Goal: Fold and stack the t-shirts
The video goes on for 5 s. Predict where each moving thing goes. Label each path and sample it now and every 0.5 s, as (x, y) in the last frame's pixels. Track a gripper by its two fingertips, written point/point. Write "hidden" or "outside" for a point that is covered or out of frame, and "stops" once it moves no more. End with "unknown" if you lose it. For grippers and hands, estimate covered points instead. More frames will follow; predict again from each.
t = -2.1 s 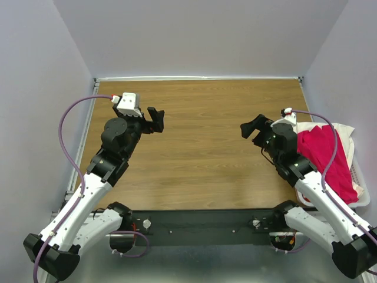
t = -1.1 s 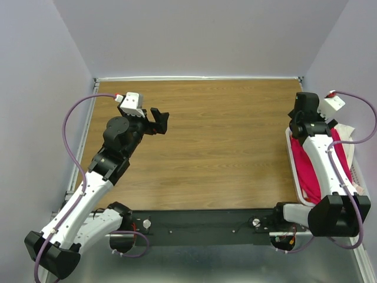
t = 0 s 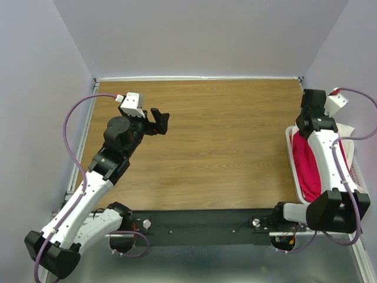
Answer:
red t-shirt: (319, 164) (264, 112) (176, 119) (164, 124) (161, 124) (160, 124) (167, 122) (179, 119) (181, 122) (168, 133) (168, 133)
robot's left gripper: (148, 111)/(168, 113) (145, 111)/(165, 113) (140, 113)/(160, 112) (141, 124)/(159, 119) (135, 147)/(148, 138) (137, 150)/(146, 143) (141, 129)/(141, 129) (129, 91)/(129, 91) (132, 97)/(132, 97) (122, 132)/(133, 124) (125, 156)/(134, 147)
robot's right gripper: (309, 124)/(309, 124) (253, 69)/(253, 69) (210, 113)/(227, 114) (198, 122)/(211, 125) (183, 125)/(193, 127) (185, 126)/(186, 126) (191, 119)/(191, 119) (211, 78)/(211, 78) (189, 65)/(201, 64) (220, 121)/(236, 123) (227, 150)/(242, 154)

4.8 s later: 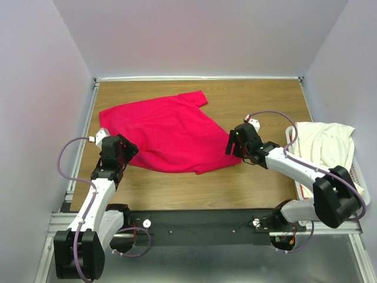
red t-shirt: (168, 133) (168, 133) (167, 132) (182, 129) (191, 130) (194, 131) (191, 132) (188, 134) (185, 133) stops
robot's left gripper: (125, 154)/(135, 145) (125, 158)/(133, 150) (127, 158)/(133, 151) (123, 116)/(123, 116) (134, 151)/(141, 145) (144, 151)/(153, 145) (145, 128)/(145, 128) (128, 105)/(128, 105) (132, 102)/(140, 98) (128, 146)/(136, 139) (135, 158)/(143, 152)
robot's right gripper: (227, 149)/(242, 152) (227, 154)/(242, 157) (231, 152)/(231, 152) (239, 107)/(239, 107) (242, 112)/(242, 112) (241, 114)/(241, 114) (243, 113)/(243, 113) (254, 102)/(254, 102) (243, 103)/(248, 105) (246, 111)/(260, 117) (246, 116)/(260, 122)

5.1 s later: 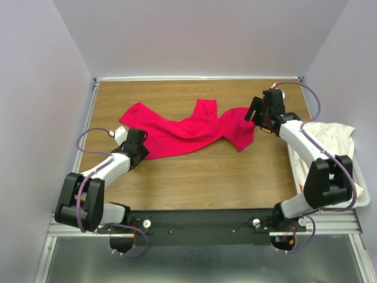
red t-shirt: (186, 131) (186, 131) (190, 125) (188, 126) (189, 126) (192, 126) (196, 130) (196, 130) (196, 130) (196, 130) (192, 123)
robot's left gripper: (135, 158)/(143, 152) (140, 154)/(140, 154) (125, 130)/(125, 130) (125, 129)/(125, 129) (125, 129)/(125, 129) (125, 127)/(125, 127) (125, 124)/(125, 124) (126, 124)/(126, 124) (127, 124)/(127, 124) (128, 124)/(128, 124) (125, 115)/(125, 115)
robot's right gripper: (246, 117)/(260, 123) (246, 118)/(260, 124) (247, 131)/(260, 137) (243, 140)/(253, 144) (245, 143)/(245, 143) (254, 135)/(254, 135) (249, 153)/(258, 158) (249, 154)/(259, 159) (246, 151)/(255, 155) (248, 150)/(248, 150) (252, 119)/(252, 119)

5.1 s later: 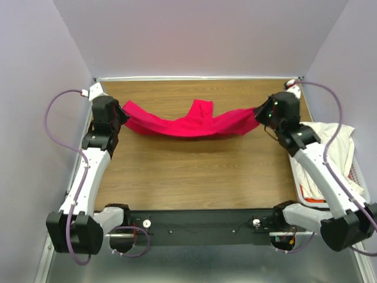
red t-shirt: (191, 121) (199, 112) (196, 102) (195, 74) (202, 78) (204, 124) (204, 124) (204, 121) (203, 118) stops
robot's left gripper: (122, 110)/(122, 110) (94, 72)/(94, 72) (121, 61)/(121, 61) (108, 1)/(108, 1) (129, 86)/(129, 86) (134, 138)/(134, 138) (133, 135)/(133, 135) (133, 127)/(133, 127) (133, 125)/(133, 125) (133, 123)/(133, 123) (134, 119)/(134, 119)
robot's right gripper: (255, 110)/(255, 110) (313, 57)/(313, 57) (251, 40)/(251, 40) outside (256, 98)/(256, 98) (250, 159)/(250, 159) (252, 158)/(252, 158) (253, 138)/(253, 138) (255, 130)/(255, 130) (258, 128)/(258, 128) (260, 126)/(260, 126)

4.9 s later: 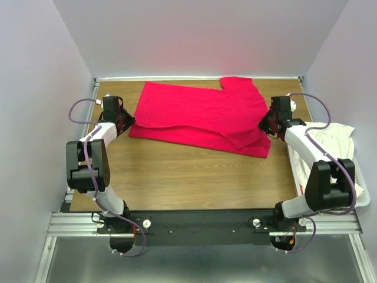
robot's left gripper: (134, 120)/(134, 120) (135, 115)/(135, 115) (137, 115)/(137, 115) (135, 112)/(138, 109) (139, 128)/(141, 126) (137, 132)/(139, 130) (137, 132)/(138, 130) (137, 131)/(138, 130) (137, 131)/(138, 130) (137, 131)/(139, 130) (138, 125)/(139, 124)
robot's right gripper: (260, 126)/(260, 126) (261, 126)/(261, 126) (260, 127)/(260, 127) (255, 120)/(263, 126) (252, 138)/(260, 143) (250, 139)/(256, 143) (252, 133)/(252, 133) (249, 122)/(249, 122) (244, 111)/(244, 111) (243, 118)/(248, 122) (240, 129)/(246, 133)

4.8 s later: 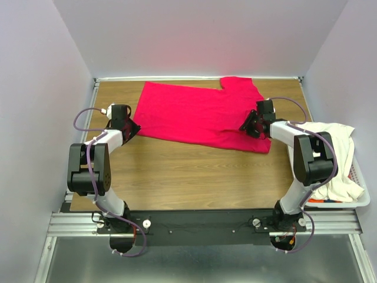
robot's left gripper: (137, 129)/(139, 128) (138, 117)/(140, 115) (135, 112)/(137, 111) (134, 109)/(136, 108) (135, 111)/(137, 110) stops
robot's right gripper: (240, 129)/(247, 133) (241, 129)/(247, 132) (242, 130)/(248, 134) (243, 131)/(249, 135) (243, 133)/(249, 136) (242, 133)/(249, 136) (243, 133)/(249, 136) (242, 133)/(248, 136) (239, 129)/(246, 133) (239, 129)/(242, 131) (238, 119)/(238, 119)

